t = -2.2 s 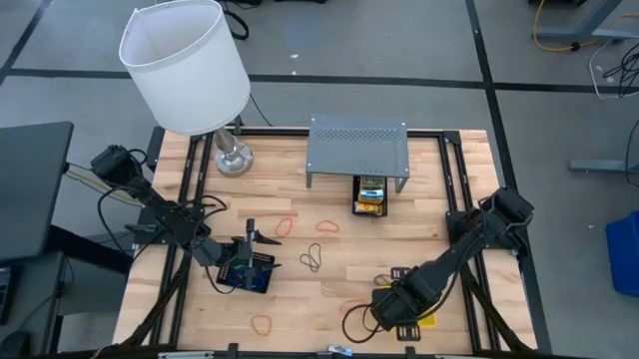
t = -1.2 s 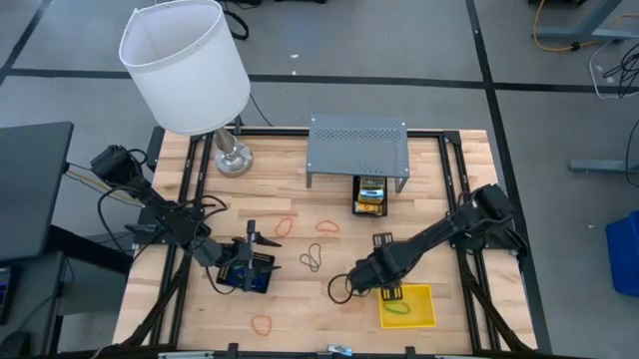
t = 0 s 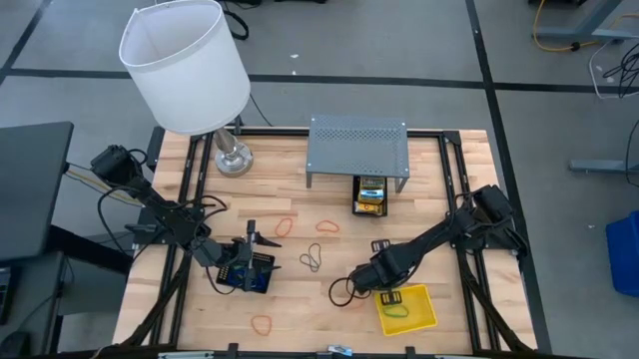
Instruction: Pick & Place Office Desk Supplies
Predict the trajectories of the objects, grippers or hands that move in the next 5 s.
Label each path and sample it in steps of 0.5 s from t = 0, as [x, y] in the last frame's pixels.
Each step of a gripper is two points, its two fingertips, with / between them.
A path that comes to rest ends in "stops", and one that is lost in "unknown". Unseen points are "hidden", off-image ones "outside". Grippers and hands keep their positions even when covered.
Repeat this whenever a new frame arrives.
robot's right gripper: [383, 278]/[382, 273] [380, 270]/[380, 270] [392, 285]/[392, 285] [402, 305]/[402, 305] [399, 314]/[397, 298] [404, 311]/[404, 292] [374, 314]/[372, 297] [352, 310]/[348, 295] [349, 304]/[347, 300] [353, 289]/[353, 289] [382, 302]/[382, 302]

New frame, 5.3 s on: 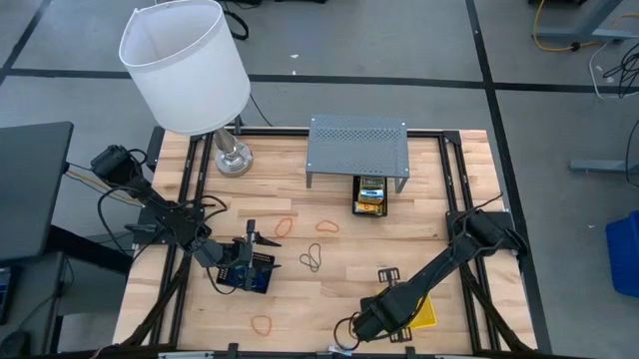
robot's right gripper: [396, 303]/[396, 303] [400, 309]/[398, 296] [364, 294]/[361, 278] [319, 254]/[316, 239] [323, 237]/[320, 225] [326, 237]/[326, 236] [339, 252]/[339, 252] [331, 248]/[329, 240] [328, 236]/[326, 220] [329, 233]/[329, 231] [341, 249]/[341, 249]

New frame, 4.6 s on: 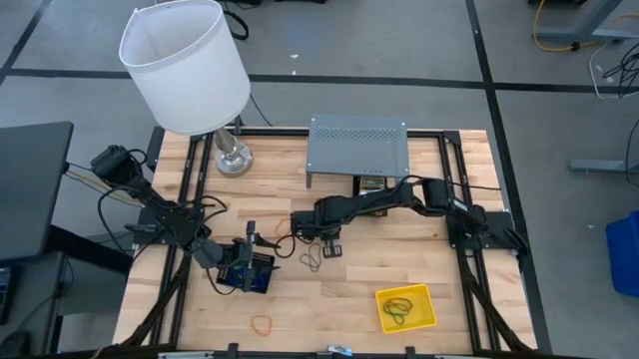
robot's right gripper: [329, 234]/[329, 233] [344, 251]/[344, 251] [338, 267]/[337, 264] [336, 256]/[333, 241] [334, 245]/[333, 240] [344, 257]/[344, 257] [375, 274]/[375, 274] [396, 313]/[396, 313] [397, 317]/[397, 315] [400, 325]/[398, 307] [378, 317]/[376, 300]

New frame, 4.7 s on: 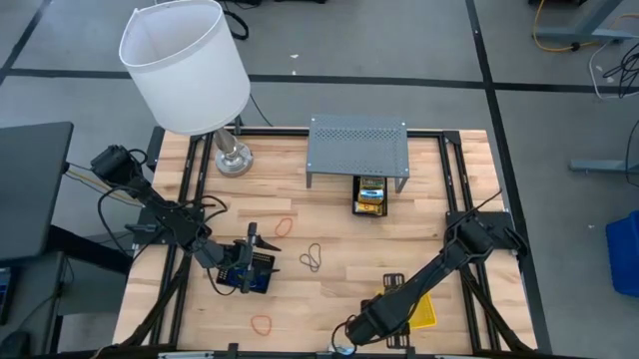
black rubber band: [312, 258] [312, 258] [312, 258] hidden hidden hidden [326, 269] hidden hidden hidden hidden
robot's left gripper: [282, 251]/[280, 270] [284, 257]/[279, 277] [271, 243]/[267, 262] [268, 240]/[265, 258] stops
robot's right gripper: [404, 320]/[403, 302] [345, 315]/[342, 298] [302, 312]/[297, 297] [318, 276]/[315, 263] [318, 273]/[315, 260] [317, 266]/[316, 266] [328, 273]/[328, 273] [368, 287]/[368, 287] [376, 285]/[376, 285] [401, 309]/[401, 309] [389, 322]/[389, 320]

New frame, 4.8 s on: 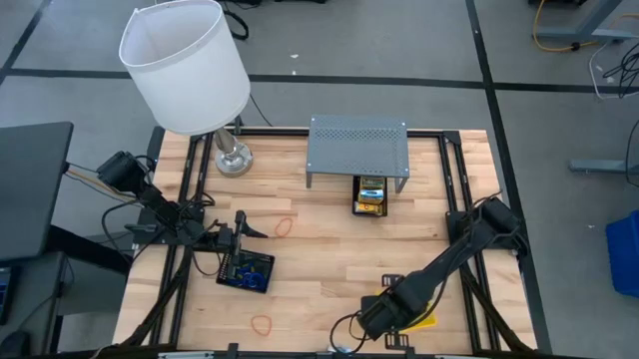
orange rubber band: [284, 227] [284, 227] [284, 227] [284, 227] [284, 227] [284, 227] [284, 227] [284, 227] [284, 227] [286, 227] [296, 231]
robot's left gripper: [269, 238]/[267, 256] [269, 238]/[267, 256] [269, 238]/[267, 256] [269, 238]/[267, 256] [269, 238]/[267, 256] [269, 239]/[267, 256] [280, 231]/[282, 246] [282, 217]/[287, 228] [281, 218]/[284, 227] [286, 223]/[286, 223] [305, 225]/[305, 225]
robot's right gripper: [391, 318]/[391, 318] [390, 326]/[389, 315] [380, 324]/[379, 308] [380, 315]/[380, 300] [385, 295]/[386, 280] [324, 283]/[323, 268] [309, 248]/[308, 235] [328, 263]/[326, 250] stops

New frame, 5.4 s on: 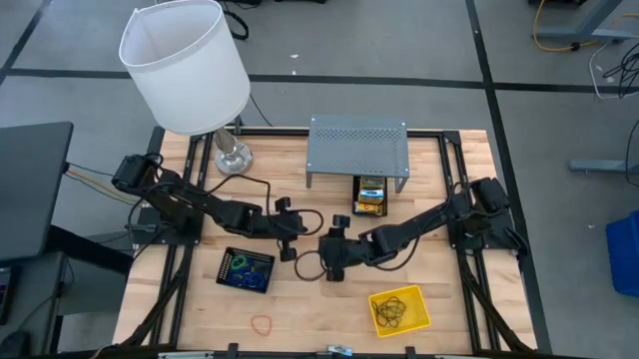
orange rubber band: [305, 233] [310, 238] [313, 240] hidden hidden hidden hidden hidden [405, 313] stops
robot's left gripper: [307, 230]/[307, 230] [309, 233]/[309, 233] [312, 238]/[312, 238] [311, 242]/[311, 245] [299, 231]/[299, 242] [298, 232]/[299, 244] [303, 234]/[303, 245] [304, 234]/[303, 246] [303, 255]/[298, 268] [271, 300]/[263, 312] [262, 313]/[254, 324]
robot's right gripper: [317, 252]/[319, 238] [311, 243]/[314, 230] [314, 240]/[315, 235] [318, 248]/[318, 248] [332, 264]/[332, 264] [373, 298]/[373, 298] [401, 312]/[401, 309] [397, 320]/[398, 301] [375, 316]/[374, 298] [341, 310]/[338, 291] [338, 303]/[335, 285]

